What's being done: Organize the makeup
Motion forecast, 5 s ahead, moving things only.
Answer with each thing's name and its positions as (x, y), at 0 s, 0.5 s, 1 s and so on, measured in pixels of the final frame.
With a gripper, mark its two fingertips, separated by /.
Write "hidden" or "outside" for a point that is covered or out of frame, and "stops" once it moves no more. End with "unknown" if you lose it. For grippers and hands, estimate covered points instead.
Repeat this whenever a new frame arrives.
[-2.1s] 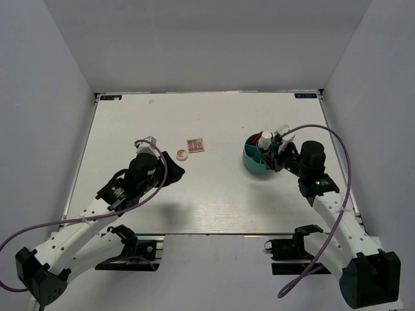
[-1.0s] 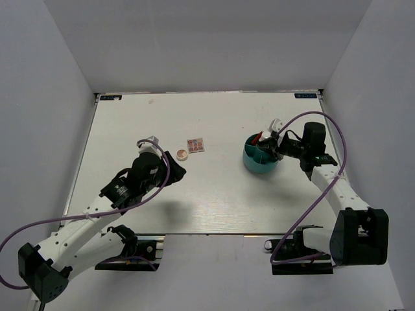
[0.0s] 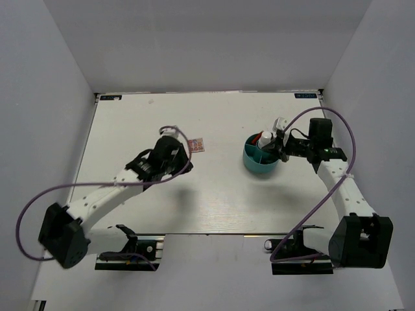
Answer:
robot's left gripper: (187, 166)/(191, 165) (186, 146)/(201, 144) (173, 153)/(189, 154) (186, 137)/(202, 134) (185, 144)/(201, 140) (188, 144)/(206, 139) (187, 145)/(205, 141) (184, 143)/(202, 140) (186, 144)/(204, 141) stops
robot's right gripper: (262, 148)/(262, 148) (262, 160)/(266, 150) (261, 165)/(266, 155) (262, 169)/(267, 159) stops

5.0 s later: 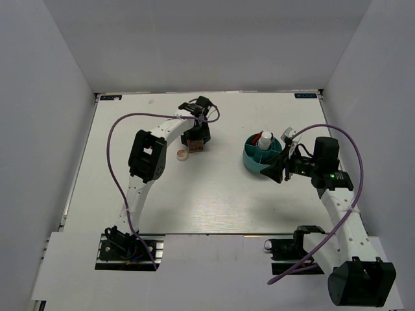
square eyeshadow palette: (195, 145) (203, 141) (225, 131) (246, 137) (257, 140) (260, 141) (260, 143) (258, 145) (257, 142) stops
robot's left gripper: (188, 145)/(203, 143) (195, 140)/(210, 138) (219, 126)/(232, 128) (243, 132)/(252, 139) (254, 137)/(262, 145) (258, 139)/(264, 147) (256, 144)/(262, 152) (253, 142)/(260, 150) (252, 140)/(260, 148) (253, 138)/(260, 147) (254, 137)/(262, 146)
robot's right gripper: (260, 170)/(266, 162) (261, 170)/(267, 162) (269, 160)/(269, 160) (277, 153)/(277, 153) (279, 154)/(279, 154) (281, 153)/(281, 153) stops

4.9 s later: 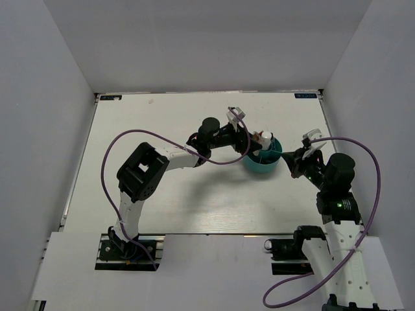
square eyeshadow palette: (258, 139) (257, 145) (255, 154) stops
robot's left gripper: (254, 137)/(262, 146) (252, 141)/(260, 150) (251, 142)/(260, 152) (243, 134)/(253, 145) (192, 142)/(196, 142) (171, 151)/(189, 153) (173, 150)/(188, 153) (175, 155)/(190, 158) (176, 155)/(190, 157) (179, 154)/(190, 156) (207, 130)/(216, 131)
robot's right gripper: (283, 153)/(283, 153) (282, 154)/(282, 154) (282, 154)/(282, 154) (276, 159)/(285, 154) (264, 172)/(264, 172) (261, 177)/(266, 168) (261, 180)/(267, 171) stops

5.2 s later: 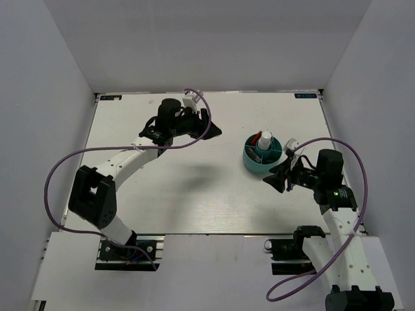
small round blush pot: hidden hidden (250, 143) (252, 144) (254, 146) (255, 147) (255, 148) (255, 149) (252, 157) stops
robot's left gripper: (213, 130)/(221, 132) (236, 141)/(243, 144) (246, 144)/(254, 147) (247, 147)/(255, 150) (250, 146)/(258, 149) (249, 148)/(258, 152) (249, 147)/(258, 151) (249, 148)/(258, 152) (249, 147)/(259, 152) (246, 140)/(258, 145) (204, 142)/(223, 145)
robot's right gripper: (263, 178)/(269, 170) (276, 163)/(285, 157) (278, 162)/(287, 156) (278, 162)/(287, 157) (278, 161)/(287, 156) (278, 161)/(287, 156) (277, 161)/(287, 156) (277, 162)/(287, 156) (277, 162)/(287, 156) (277, 162)/(287, 156) (272, 166)/(290, 159)

